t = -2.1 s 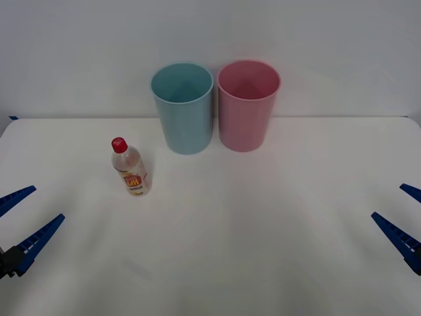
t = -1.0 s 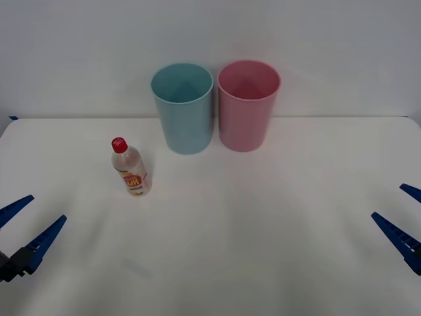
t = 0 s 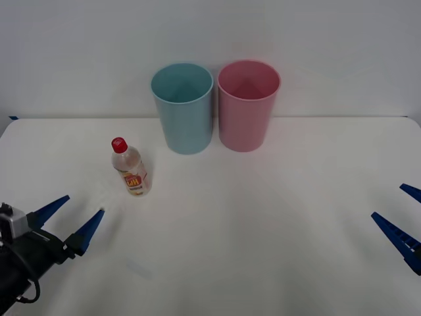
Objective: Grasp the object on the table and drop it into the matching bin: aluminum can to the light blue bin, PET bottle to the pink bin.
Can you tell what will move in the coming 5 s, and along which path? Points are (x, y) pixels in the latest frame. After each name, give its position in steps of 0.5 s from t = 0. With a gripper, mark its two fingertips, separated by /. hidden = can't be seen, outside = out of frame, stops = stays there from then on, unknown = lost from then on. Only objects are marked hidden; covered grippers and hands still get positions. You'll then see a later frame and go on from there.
PET bottle with red cap: (131, 169) (131, 169) (131, 169) (131, 169) (131, 169) (130, 169) (122, 166) (114, 162) (107, 144) (104, 113) (127, 83)
robot's left gripper: (100, 211)/(68, 198) (114, 199)/(83, 187) (130, 189)/(100, 178) (142, 179)/(113, 168) (153, 170)/(124, 159) (154, 167)/(129, 157) (143, 162)/(136, 160) (130, 161)/(123, 158) (124, 146)/(117, 143) (125, 113)/(118, 111) (133, 80)/(126, 78)

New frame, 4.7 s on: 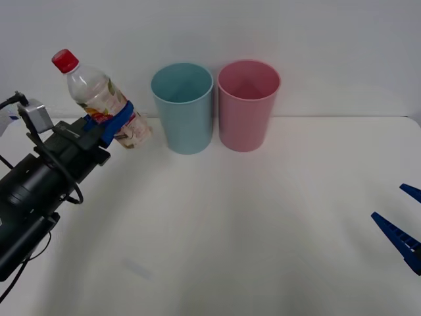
PET bottle with red cap: (104, 103) (138, 73) (173, 46) (217, 31) (228, 56) (237, 84) (244, 109) (241, 111) (237, 113) stops
robot's left gripper: (126, 102)/(119, 100) (144, 71)/(137, 69) (189, 43)/(182, 41) (231, 27)/(222, 24) (257, 20)/(247, 16) (268, 23)/(259, 20) (280, 29)/(242, 15) (267, 31)/(229, 17) (232, 49)/(196, 34) (172, 71)/(140, 54) (110, 102)/(80, 78)

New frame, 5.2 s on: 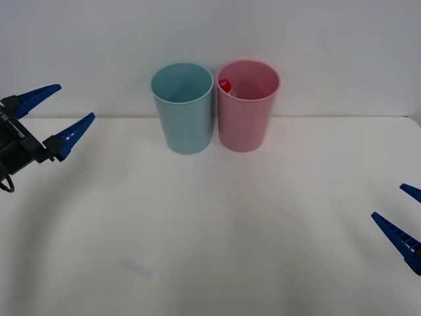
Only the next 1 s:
robot's left gripper: (90, 114)/(59, 88) (61, 148)/(28, 118) (42, 184)/(10, 152)

